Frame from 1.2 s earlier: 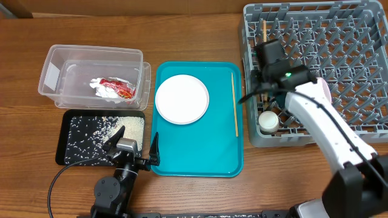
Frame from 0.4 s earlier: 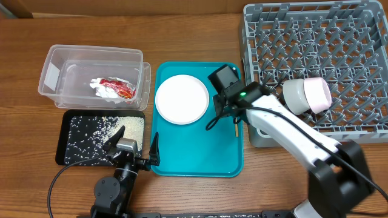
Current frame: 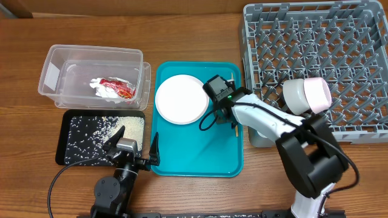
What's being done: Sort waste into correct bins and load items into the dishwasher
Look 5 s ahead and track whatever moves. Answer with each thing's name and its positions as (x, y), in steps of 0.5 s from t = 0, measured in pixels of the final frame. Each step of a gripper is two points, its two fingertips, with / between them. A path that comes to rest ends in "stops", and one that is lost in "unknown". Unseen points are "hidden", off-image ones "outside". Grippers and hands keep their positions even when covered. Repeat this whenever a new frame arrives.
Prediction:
white round plate: (182, 99) (182, 99) (182, 99) (182, 99) (182, 99) (182, 99) (182, 99) (183, 104) (212, 88) (295, 29) (306, 26)
wooden chopstick: (235, 105) (234, 105) (235, 105) (240, 75) (246, 61) (253, 70) (260, 79) stops
robot's right gripper: (229, 113)/(235, 112) (224, 111)/(233, 109) (229, 116)/(238, 115) (234, 119)/(234, 119) (266, 72)/(266, 72) (234, 86)/(250, 83) (204, 106)/(216, 109) (210, 113)/(211, 114) (222, 99)/(223, 99) (330, 49)/(330, 50) (332, 39)/(332, 39)

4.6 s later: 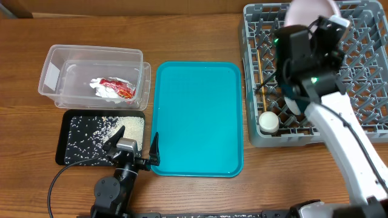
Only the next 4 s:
white round plate: (312, 17) (305, 28) (302, 35) (301, 41) (299, 47) stops
robot's right gripper: (341, 47)/(341, 47) (327, 41)/(327, 41) (298, 42)/(317, 44) (205, 88)/(243, 73) (222, 120)/(259, 100) (289, 102)/(329, 94) (277, 126)/(311, 119) (268, 127)/(299, 119) (268, 128)/(298, 120)

